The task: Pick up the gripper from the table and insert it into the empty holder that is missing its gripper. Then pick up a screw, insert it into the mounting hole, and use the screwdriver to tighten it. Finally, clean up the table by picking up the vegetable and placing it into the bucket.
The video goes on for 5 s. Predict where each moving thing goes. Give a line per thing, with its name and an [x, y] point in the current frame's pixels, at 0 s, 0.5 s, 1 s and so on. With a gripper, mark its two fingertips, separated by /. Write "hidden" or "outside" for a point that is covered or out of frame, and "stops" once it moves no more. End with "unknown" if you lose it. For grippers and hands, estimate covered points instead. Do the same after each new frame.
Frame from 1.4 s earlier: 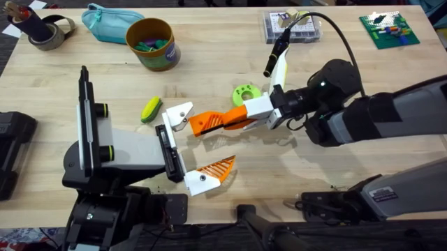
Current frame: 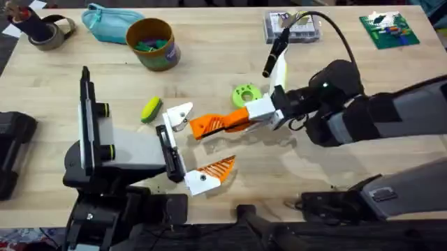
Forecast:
orange gripper finger: [208, 126] [208, 125] [206, 122] [206, 121] [206, 121] [205, 121] [203, 122] [203, 122] [200, 121] [196, 119] [193, 116]
robot's right gripper: [226, 125]/[226, 125] [226, 125]/[226, 125] [225, 122]/[225, 122] [225, 122]/[225, 122] [225, 122]/[225, 122] [225, 120]/[225, 120] [222, 120]/[222, 120] [221, 121]/[221, 121] [220, 118]/[220, 118] [211, 120]/[211, 120] [209, 115]/[209, 115]

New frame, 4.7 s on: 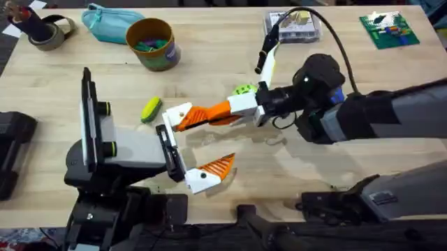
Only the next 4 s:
robot's right gripper: [210, 117]/[210, 117] [207, 112]/[207, 112] [203, 113]/[203, 113] [203, 113]/[203, 113] [199, 109]/[203, 120] [198, 106]/[204, 121] [222, 43]/[225, 62] [255, 11]/[263, 30] [280, 72]/[304, 71]

